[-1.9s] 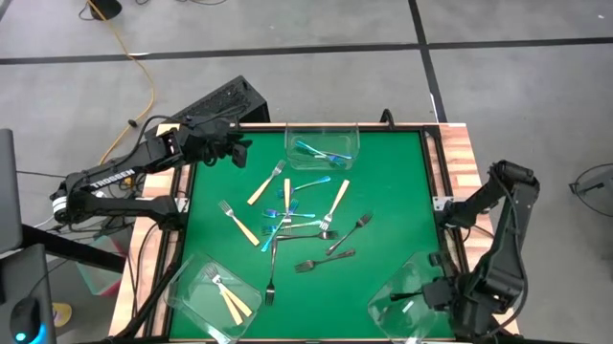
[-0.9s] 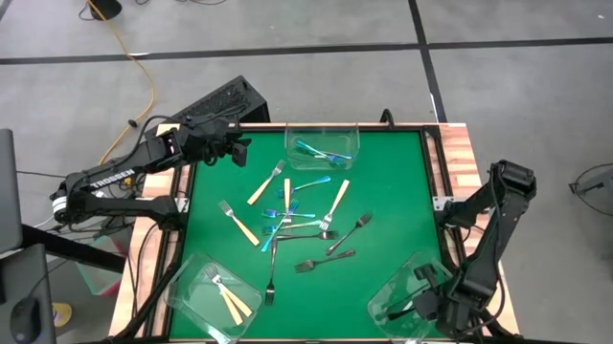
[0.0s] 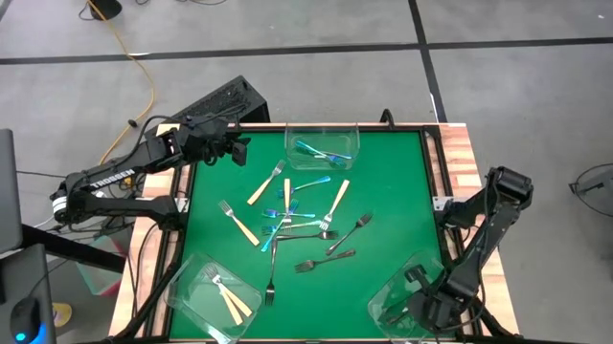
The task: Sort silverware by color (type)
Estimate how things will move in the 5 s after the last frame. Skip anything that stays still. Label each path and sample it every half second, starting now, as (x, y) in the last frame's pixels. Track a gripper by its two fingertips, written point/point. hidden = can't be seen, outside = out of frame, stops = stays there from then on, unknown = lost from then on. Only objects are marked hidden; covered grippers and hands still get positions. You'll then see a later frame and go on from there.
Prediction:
robot's left gripper: (240, 134)/(248, 138) (240, 134)/(248, 138) (240, 133)/(248, 137) (240, 133)/(248, 138) (239, 133)/(248, 137) (239, 133)/(247, 137) (242, 136)/(250, 141) (245, 139)/(252, 144) (246, 142)/(252, 147) (233, 133)/(238, 140) (226, 137)/(230, 144)
robot's right gripper: (424, 306)/(423, 306) (421, 307)/(421, 307) (419, 307)/(418, 306) (421, 305)/(419, 304) (422, 306)/(418, 301) (421, 305)/(417, 299) (416, 297)/(412, 290) (375, 251)/(374, 244) (337, 215)/(337, 208) (319, 188)/(320, 182) (316, 179)/(317, 169)

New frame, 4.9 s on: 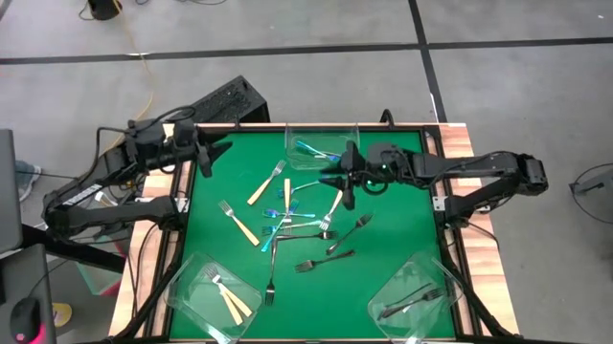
robot's left gripper: (226, 136)/(231, 143) (226, 139)/(230, 147) (224, 139)/(229, 148) (228, 130)/(234, 137) (234, 132)/(240, 140) (239, 145)/(243, 151) stops
robot's right gripper: (318, 181)/(319, 172) (310, 193)/(311, 182) (313, 204)/(310, 194) (325, 201)/(321, 192) (334, 197)/(329, 188) (338, 199)/(331, 191) (341, 201)/(333, 195) (342, 202)/(334, 196) (341, 206)/(334, 201) (343, 206)/(339, 203) (336, 208)/(335, 206)

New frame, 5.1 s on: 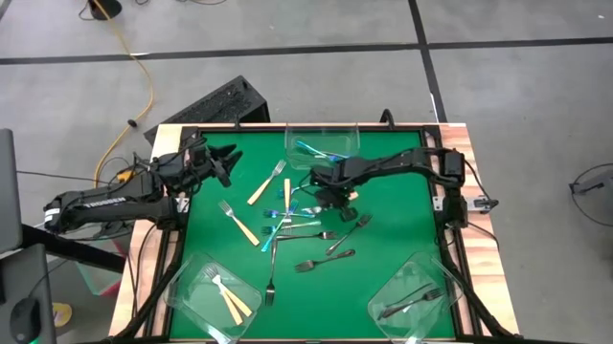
wooden-handled fork: (330, 204) (311, 198) (278, 197) (264, 204) (255, 217) (245, 230) (235, 253) (225, 277) (222, 289) (229, 287) (231, 285)
robot's left gripper: (236, 147)/(241, 152) (215, 145)/(219, 152) (206, 154)/(210, 161) (209, 160)/(213, 166) (210, 166)/(214, 169) (209, 169)/(214, 172) stops
robot's right gripper: (332, 206)/(331, 204) (311, 200)/(311, 198) (275, 199)/(275, 197) (259, 205)/(259, 202) (253, 217)/(253, 214) (248, 236)/(248, 233) (227, 246)/(227, 243) (202, 276)/(203, 273) (217, 288)/(217, 286) (227, 287)/(228, 285) (232, 288)/(232, 286)

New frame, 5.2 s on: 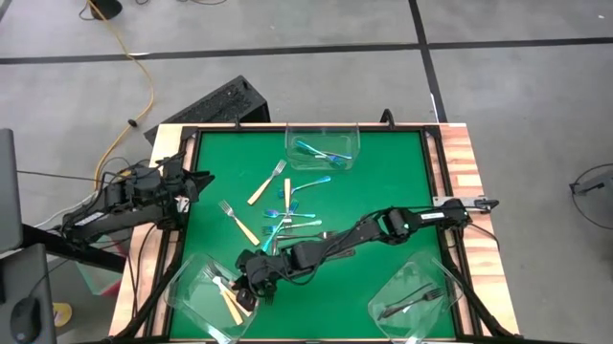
robot's right gripper: (231, 288)/(232, 286) (232, 286)/(232, 284) (232, 286)/(233, 284) (232, 284)/(233, 282) (231, 285)/(234, 281) (231, 286)/(234, 281) (231, 286)/(233, 281) (228, 289)/(232, 280) (223, 287)/(226, 278) (216, 279)/(217, 269) (237, 236)/(237, 224)

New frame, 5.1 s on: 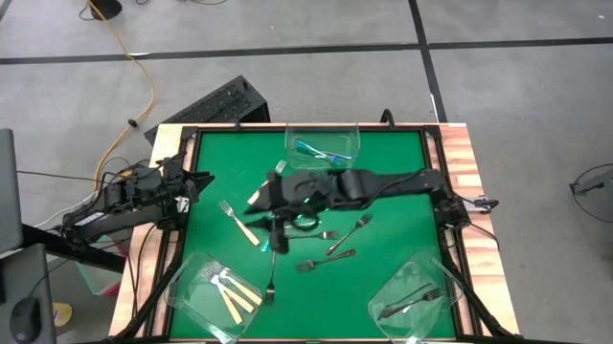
robot's right gripper: (245, 224)/(245, 212) (301, 194)/(303, 182) (321, 192)/(323, 181) (297, 216)/(297, 206) (298, 220)/(299, 212) (299, 223)/(300, 214) (297, 217)/(298, 209) (294, 218)/(296, 210) (294, 218)/(296, 211) (299, 214)/(299, 213) (300, 216)/(301, 214)

